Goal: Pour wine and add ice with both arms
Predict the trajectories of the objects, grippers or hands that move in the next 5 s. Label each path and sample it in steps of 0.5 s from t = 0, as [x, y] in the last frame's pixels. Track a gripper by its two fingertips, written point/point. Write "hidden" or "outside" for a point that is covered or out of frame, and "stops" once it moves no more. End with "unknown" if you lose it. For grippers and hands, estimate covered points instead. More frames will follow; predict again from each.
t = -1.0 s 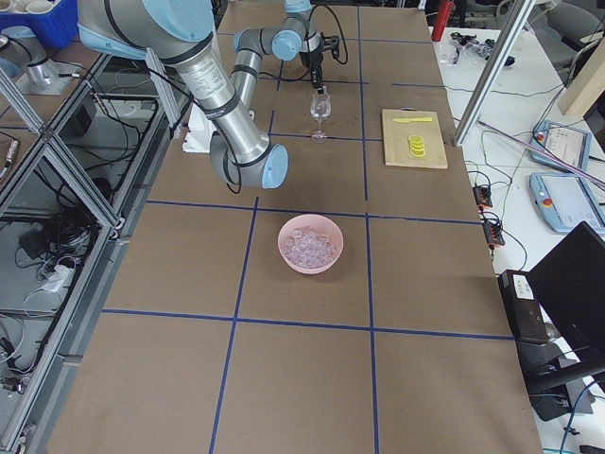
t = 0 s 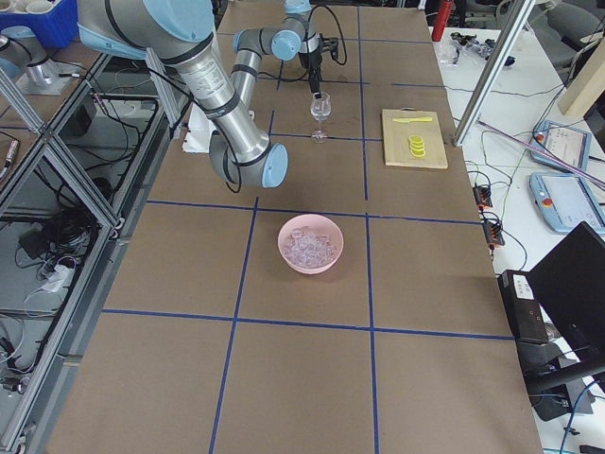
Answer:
robot's right gripper: [319, 85]/[318, 100] [326, 86]/[325, 102] [346, 112]/[348, 128] [356, 169]/[364, 187] [340, 234]/[349, 258] [319, 275]/[324, 303] [305, 281]/[310, 311] [305, 283]/[306, 316] [304, 286]/[305, 319] [303, 288]/[304, 321] [303, 291]/[303, 324]

